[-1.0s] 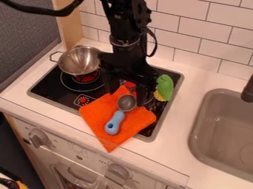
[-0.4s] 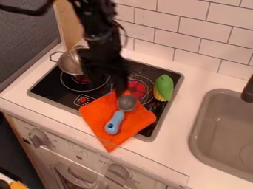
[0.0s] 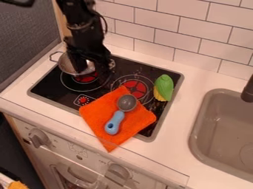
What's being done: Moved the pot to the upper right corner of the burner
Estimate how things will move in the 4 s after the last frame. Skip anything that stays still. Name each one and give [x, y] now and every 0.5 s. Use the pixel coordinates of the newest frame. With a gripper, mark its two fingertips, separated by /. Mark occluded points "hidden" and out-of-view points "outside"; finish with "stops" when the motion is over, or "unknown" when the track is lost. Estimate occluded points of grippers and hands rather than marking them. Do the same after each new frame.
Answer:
silver metal pot: [81, 62] [81, 62] [83, 62] [82, 65] [86, 57] [92, 47] [110, 48] [141, 62] [145, 62]
black robot gripper: [79, 72]/[104, 81] [92, 65]/[114, 73] [90, 75]/[111, 83] [90, 80]/[109, 89] [97, 69]/[113, 76] [104, 53]/[119, 60] [123, 52]/[138, 58] [151, 68]/[170, 76] [149, 71]/[173, 82]

